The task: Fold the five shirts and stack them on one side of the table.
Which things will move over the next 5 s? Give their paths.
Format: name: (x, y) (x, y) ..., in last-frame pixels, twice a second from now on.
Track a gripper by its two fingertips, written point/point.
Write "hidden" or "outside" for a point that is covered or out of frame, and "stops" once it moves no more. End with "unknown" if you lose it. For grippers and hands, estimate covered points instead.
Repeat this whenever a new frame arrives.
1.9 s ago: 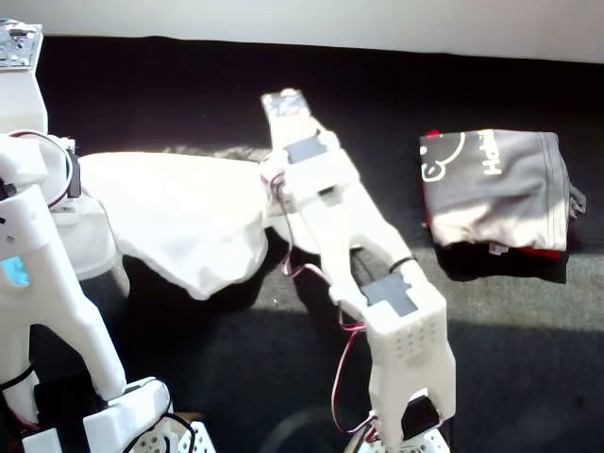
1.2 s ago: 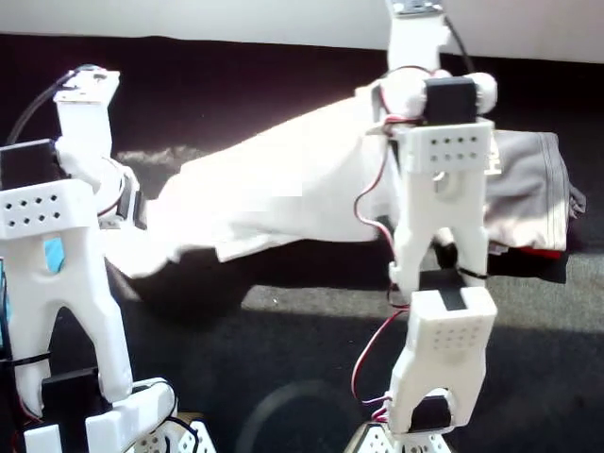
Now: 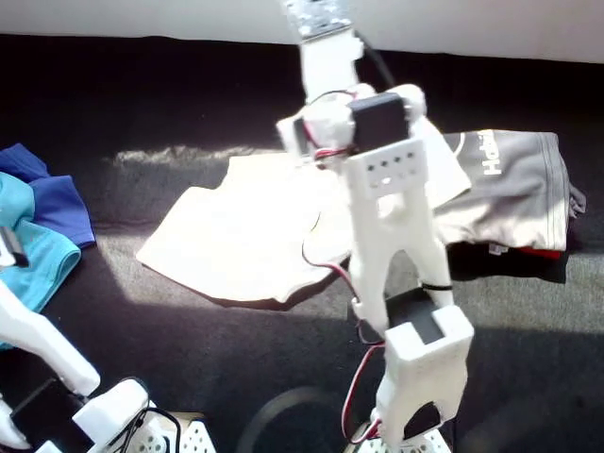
white printed T-shirt: (304, 202) (304, 202) (304, 202) (304, 202) (316, 196) (349, 182) (387, 169) (387, 175) (388, 175) (388, 175) (380, 171)
left gripper: (0, 304)/(26, 291) outside outside outside outside (30, 303)/(65, 288) (165, 239)/(203, 241) (223, 232)/(268, 240) (241, 234)/(271, 239) (259, 235)/(274, 238) (255, 216)/(262, 218)
right gripper: (311, 160)/(343, 153) (160, 253)/(183, 232) (151, 269)/(174, 247) (160, 257)/(169, 250) (183, 203)/(189, 198) (280, 138)/(287, 135) (428, 90)/(435, 90) (434, 109)/(441, 109) (442, 110)/(450, 110) (451, 111)/(458, 111) (451, 99)/(459, 99)

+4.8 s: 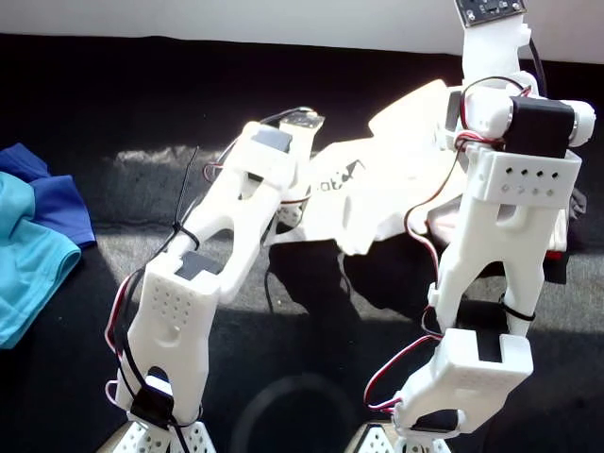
white printed T-shirt: (389, 175) (367, 166) (341, 160) (308, 173) (316, 216) (334, 265) (332, 292) (311, 238) (291, 226) (288, 234) (286, 239)
left gripper: (270, 236)/(277, 238) (233, 186)/(240, 188) (183, 146)/(190, 148) (87, 155)/(96, 156) (43, 194)/(54, 196) (43, 220)/(54, 223) (24, 252)/(36, 255) (93, 178)/(102, 180) (141, 143)/(148, 144) (147, 148)/(154, 149) (145, 153)/(152, 154)
right gripper: (456, 111)/(463, 111) (445, 81)/(453, 80) (444, 53)/(454, 52) (488, 49)/(503, 46) (550, 100)/(567, 94) (587, 152)/(599, 154) (593, 208)/(598, 211) (481, 85)/(492, 85) (401, 74)/(409, 74) (388, 103)/(396, 103) (387, 120)/(395, 120)

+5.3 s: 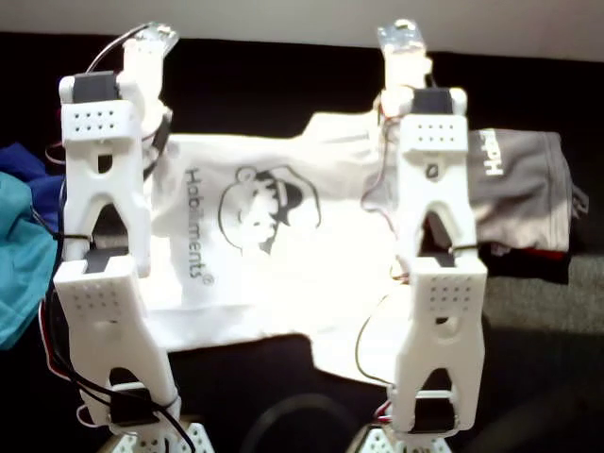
white printed T-shirt: (285, 243) (284, 244) (284, 245) (283, 245) (284, 245) (285, 245) (282, 241) (279, 238) (284, 255) (289, 272) (293, 286)
left gripper: (143, 157)/(151, 158) (135, 156)/(148, 156) (127, 154)/(146, 154) (131, 158)/(155, 156) (151, 162)/(171, 159) (165, 156)/(172, 156) (141, 145)/(148, 145) (117, 135)/(124, 135) (127, 196)/(134, 197) (138, 258)/(145, 258) (146, 307)/(156, 309)
right gripper: (387, 130)/(394, 130) (383, 133)/(391, 133) (380, 136)/(387, 136) (377, 138)/(385, 138) (376, 138)/(384, 138) (375, 138)/(383, 138) (383, 134)/(391, 134) (392, 130)/(399, 130) (401, 192)/(408, 192) (410, 254)/(417, 254) (416, 307)/(425, 307)

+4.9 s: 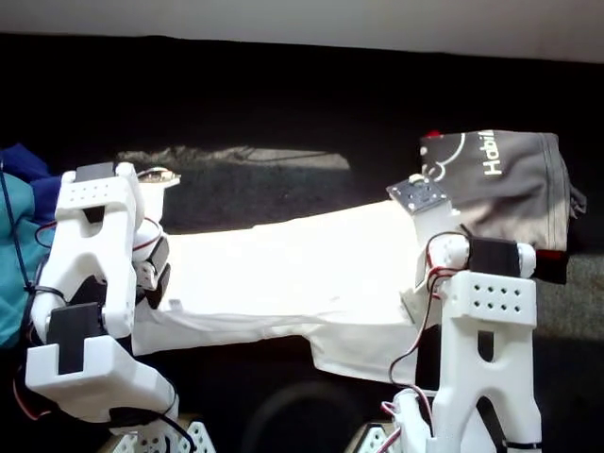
white printed T-shirt: (293, 286) (293, 287) (293, 288) (293, 288) (293, 288) (288, 273) (283, 259) (281, 253) stops
left gripper: (146, 307)/(154, 308) (143, 310)/(165, 314) (139, 308)/(179, 316) (126, 266)/(148, 262) (129, 276)/(165, 282) (123, 255)/(158, 258) (117, 235)/(151, 234) (119, 242)/(152, 242) (113, 263)/(145, 268) (115, 261)/(147, 266) (131, 255)/(163, 258)
right gripper: (417, 304)/(425, 304) (412, 318)/(426, 318) (406, 328)/(430, 328) (398, 288)/(430, 288) (370, 283)/(400, 279) (370, 256)/(401, 253) (371, 230)/(401, 227) (375, 253)/(405, 250) (372, 288)/(400, 283) (369, 294)/(396, 289) (369, 294)/(396, 289)

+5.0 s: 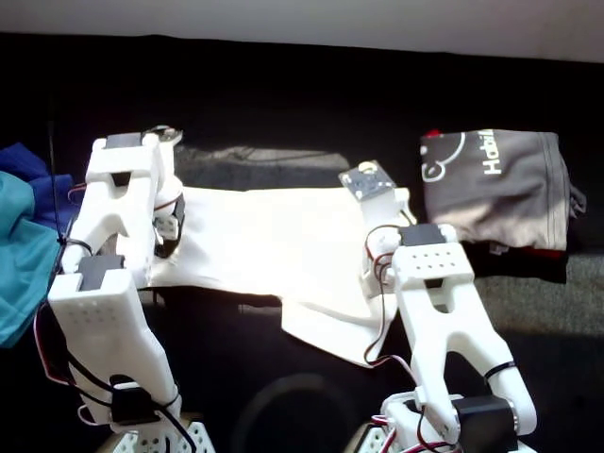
left gripper: (131, 255)/(163, 258) (108, 264)/(141, 268) (81, 267)/(116, 272) (115, 263)/(148, 266) (103, 272)/(135, 276) (102, 257)/(135, 260) (102, 226)/(133, 229) (110, 227)/(143, 232) (114, 236)/(149, 243) stops
right gripper: (369, 294)/(396, 289) (369, 295)/(396, 290) (369, 295)/(396, 290) (369, 296)/(396, 290) (367, 296)/(395, 291) (360, 293)/(388, 287) (354, 296)/(382, 288) (338, 317)/(366, 305) (322, 336)/(349, 321) (311, 345)/(336, 330) (303, 334)/(331, 318)

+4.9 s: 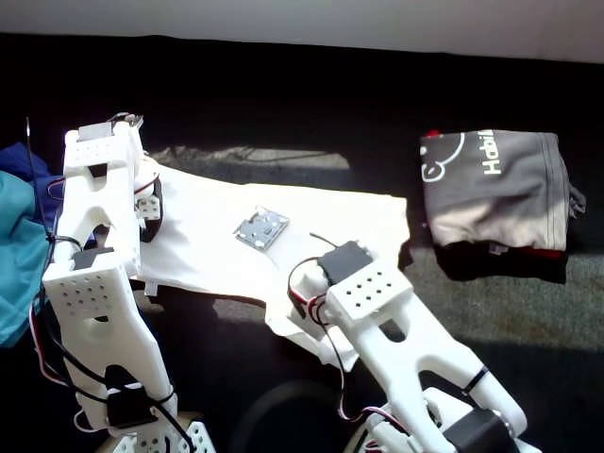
right gripper: (306, 330)/(334, 314) (291, 351)/(317, 334) (304, 340)/(328, 325) (309, 344)/(330, 331) (315, 349)/(331, 338) (316, 353)/(330, 343) (304, 354)/(321, 342) (291, 355)/(311, 341) (277, 363)/(300, 345) (281, 359)/(296, 345) (310, 330)/(318, 324)

